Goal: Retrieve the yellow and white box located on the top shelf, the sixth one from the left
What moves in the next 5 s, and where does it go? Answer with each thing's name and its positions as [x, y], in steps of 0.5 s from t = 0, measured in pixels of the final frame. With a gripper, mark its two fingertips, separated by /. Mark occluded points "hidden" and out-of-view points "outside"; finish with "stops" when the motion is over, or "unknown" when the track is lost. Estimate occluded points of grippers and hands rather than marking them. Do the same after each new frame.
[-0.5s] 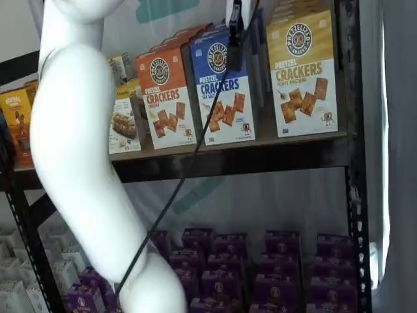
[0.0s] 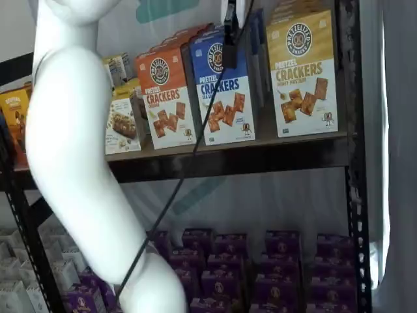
yellow and white pretzel cracker box: [303, 74] [303, 74] [303, 74] [303, 74] [303, 74] [302, 75] [302, 76] [302, 75] [300, 73] [292, 76] [276, 96]
robot gripper: [229, 67]/[237, 57] [246, 53]/[253, 45] [262, 39]/[269, 33] [274, 38]/[280, 33] [278, 43]/[283, 38] [279, 46]/[283, 42] [280, 48]/[284, 45] [280, 48]/[284, 45] [277, 46]/[281, 43] [269, 48]/[274, 45] [252, 66]/[257, 62]

